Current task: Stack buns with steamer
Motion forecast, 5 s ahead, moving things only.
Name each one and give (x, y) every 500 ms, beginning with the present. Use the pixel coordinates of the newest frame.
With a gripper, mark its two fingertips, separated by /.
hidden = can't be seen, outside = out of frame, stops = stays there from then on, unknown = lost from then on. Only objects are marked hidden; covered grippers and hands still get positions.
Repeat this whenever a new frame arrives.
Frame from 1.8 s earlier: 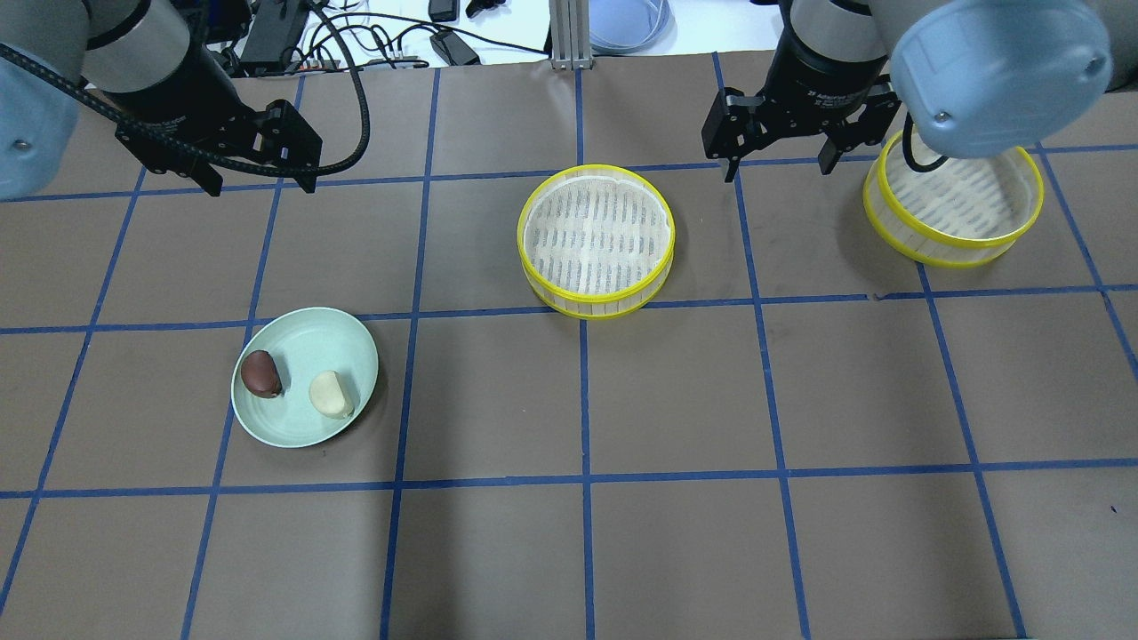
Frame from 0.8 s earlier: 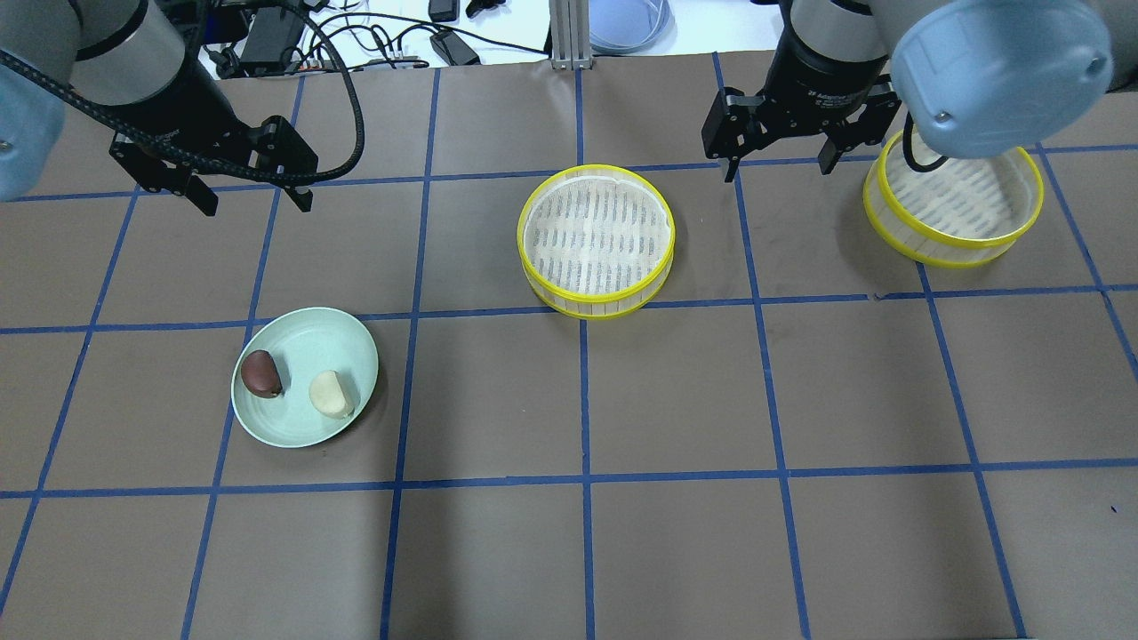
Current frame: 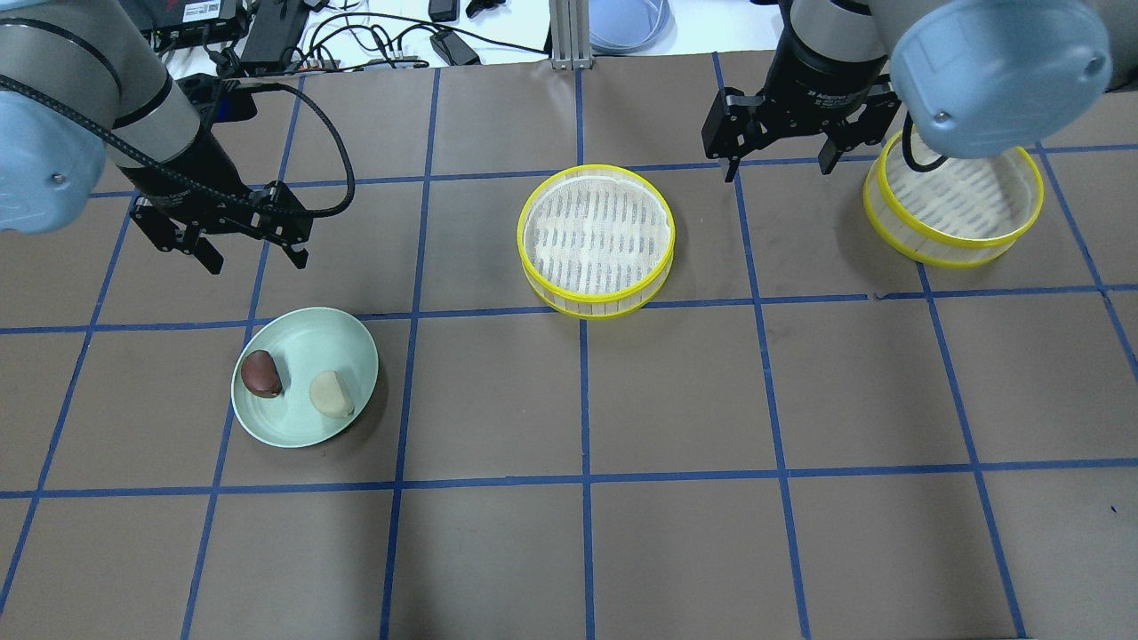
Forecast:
white bun: (331, 395) (331, 395) (331, 395) (330, 394) (328, 393) (322, 351) (313, 268) (364, 191) (515, 171) (541, 189) (549, 212)
yellow-rimmed steamer tray: (953, 192) (953, 192) (953, 192) (953, 192) (953, 192) (953, 192) (953, 192) (953, 192) (953, 192) (955, 181) (958, 168)
robot's left gripper: (225, 267)/(303, 262) (221, 289)/(296, 277) (256, 343)/(326, 320) (290, 387)/(351, 365) (302, 402)/(351, 385) (311, 378)/(322, 374) (296, 279)/(301, 277) (383, 174)/(387, 170) (511, 160)/(514, 156) (552, 204)/(556, 200) (540, 216)/(570, 172)
robot's right gripper: (730, 174)/(820, 168) (730, 174)/(820, 168) (732, 174)/(821, 167) (778, 152)/(865, 150) (935, 132)/(1013, 127) (1022, 135)/(1089, 126) (1034, 154)/(1096, 142) (1020, 171)/(1078, 160) (1017, 183)/(1054, 176) (1032, 180)/(1038, 179) (1043, 159)/(1049, 158)

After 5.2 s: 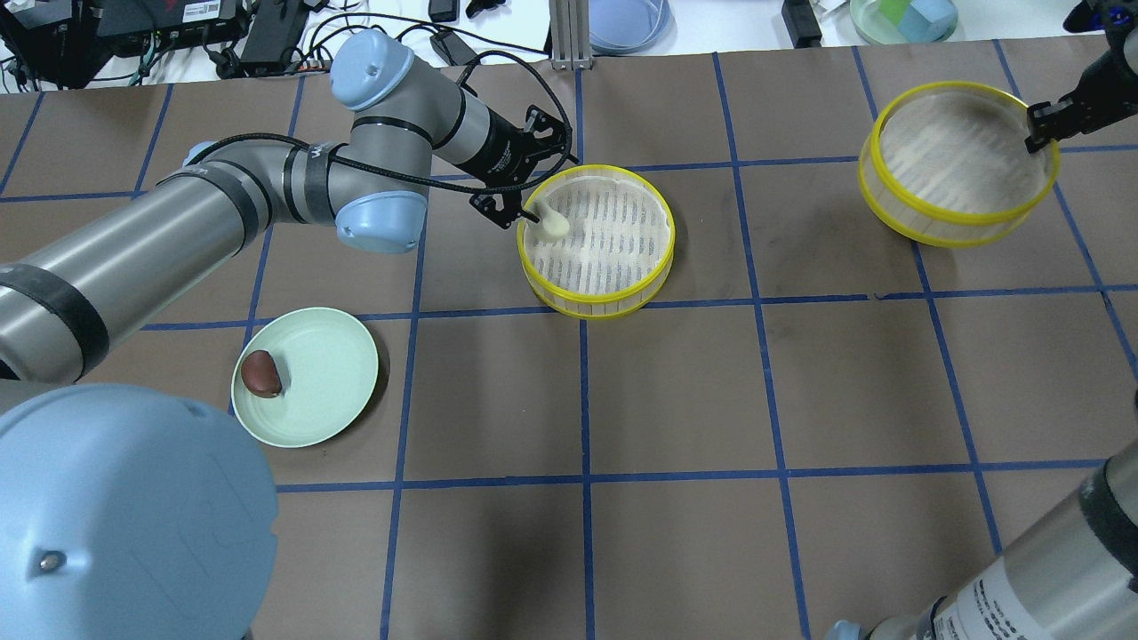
brown bun: (261, 373) (261, 373) (261, 373) (261, 373) (261, 373) (262, 373) (263, 373) (265, 373) (269, 346) (274, 307) (326, 246)
yellow-rimmed steamer tray: (958, 164) (927, 150) (889, 142) (702, 142) (633, 174) (589, 202) (590, 208) (592, 213) stops
robot's left gripper: (537, 216)/(573, 163) (535, 202)/(573, 149) (419, 182)/(473, 146) (279, 222)/(347, 214) (220, 302)/(286, 308) (217, 346)/(281, 348) (226, 365)/(291, 354) (234, 380)/(291, 365) (257, 385)/(280, 379) (257, 340)/(266, 338) (319, 240)/(328, 236)
robot's right gripper: (1037, 146)/(1043, 145) (1008, 130)/(1014, 129) (937, 118)/(944, 118) (772, 141)/(779, 141) (679, 194)/(685, 195) (671, 203)/(677, 204) (672, 213)/(678, 214) (673, 218)/(679, 219) (679, 217)/(685, 218) (676, 214)/(693, 217) (663, 166)/(730, 175)

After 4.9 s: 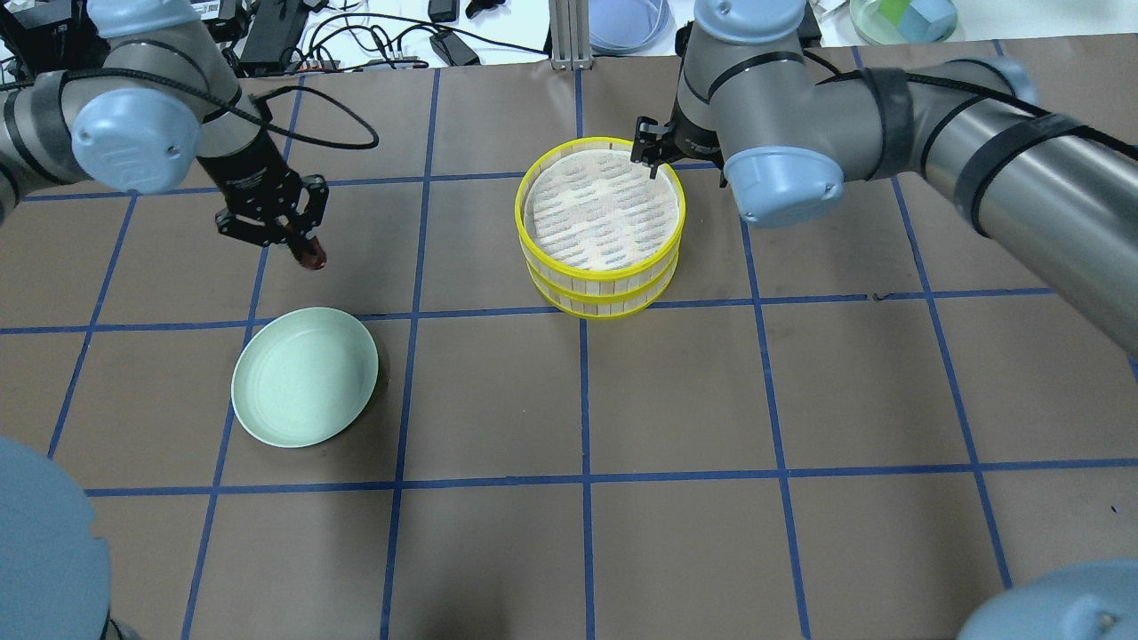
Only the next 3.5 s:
brown bun: (309, 252) (400, 219) (491, 186) (545, 185) (559, 220) (568, 236) stops
robot's left gripper: (298, 261)/(307, 257) (419, 157)/(423, 152) (500, 153)/(503, 147) (551, 190)/(555, 184) (545, 215)/(568, 172) (512, 195)/(550, 134) (357, 181)/(418, 144) (215, 176)/(301, 164)
robot's right gripper: (661, 177)/(716, 185) (735, 160)/(816, 166) (774, 175)/(868, 178) (773, 169)/(869, 167) (772, 167)/(867, 162) stops

